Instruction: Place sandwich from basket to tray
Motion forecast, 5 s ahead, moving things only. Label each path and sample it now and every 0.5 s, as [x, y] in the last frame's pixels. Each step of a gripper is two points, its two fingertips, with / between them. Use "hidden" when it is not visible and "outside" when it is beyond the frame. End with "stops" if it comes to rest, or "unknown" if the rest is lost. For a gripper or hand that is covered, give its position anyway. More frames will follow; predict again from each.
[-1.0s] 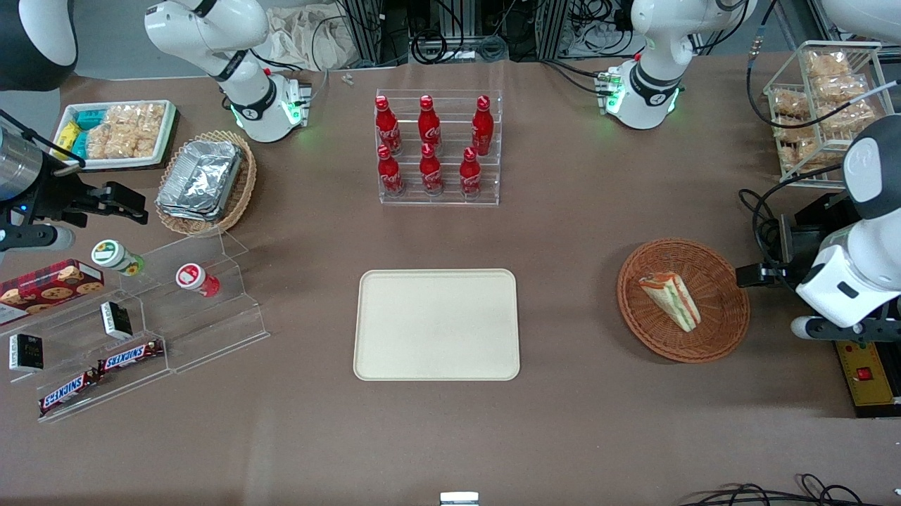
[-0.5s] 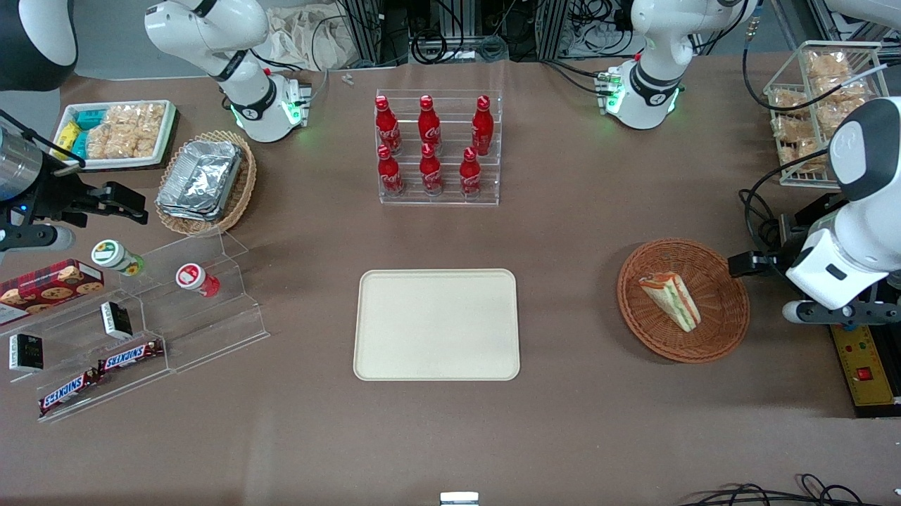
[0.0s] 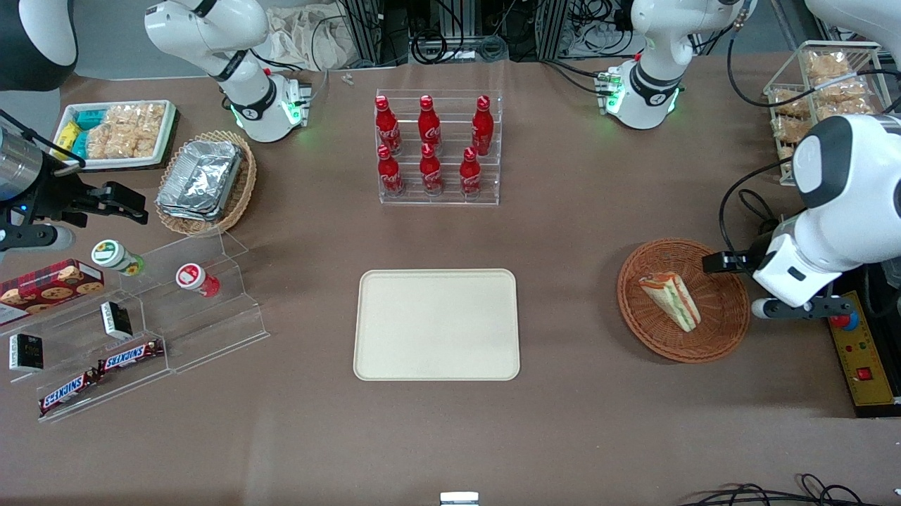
wrapped triangular sandwich: [672, 299] [672, 299] [672, 299] [672, 299] [672, 299] [684, 287] [699, 264] [663, 266] [570, 296] [511, 314] [503, 315]
gripper: [708, 275]/[757, 272] [697, 268]/[742, 260] [679, 293]/[711, 272] [674, 302]/[700, 279] [668, 302]/[692, 281] [680, 292]/[689, 284] [720, 247]/[727, 242] [650, 253]/[658, 251] [543, 289]/[551, 289] [508, 305]/[514, 305] [502, 308]/[508, 309]

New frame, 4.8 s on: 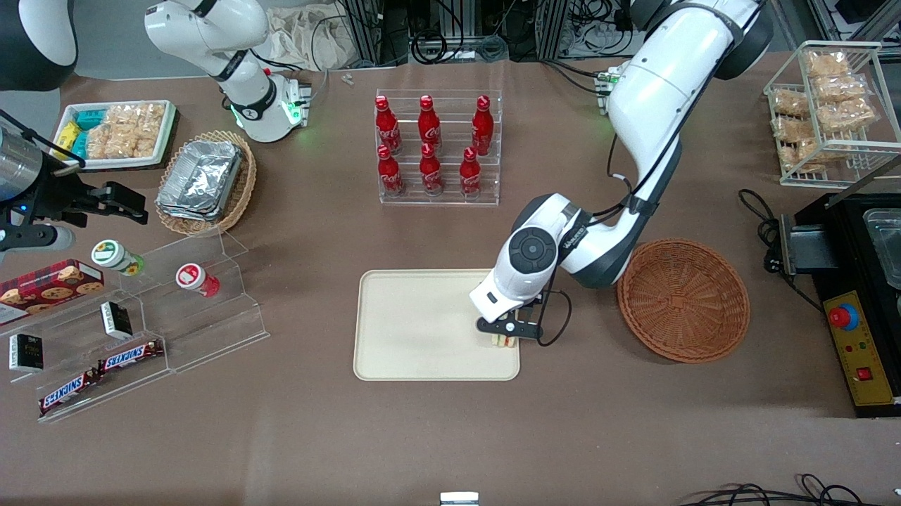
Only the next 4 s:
gripper: [503, 306]/[509, 307] [496, 308]/[515, 310] [487, 310]/[526, 313] [487, 311]/[526, 313] [510, 307]/[553, 305] [600, 291]/[650, 287] [691, 268]/[748, 268] [729, 267]/[787, 263] [756, 263]/[815, 259]

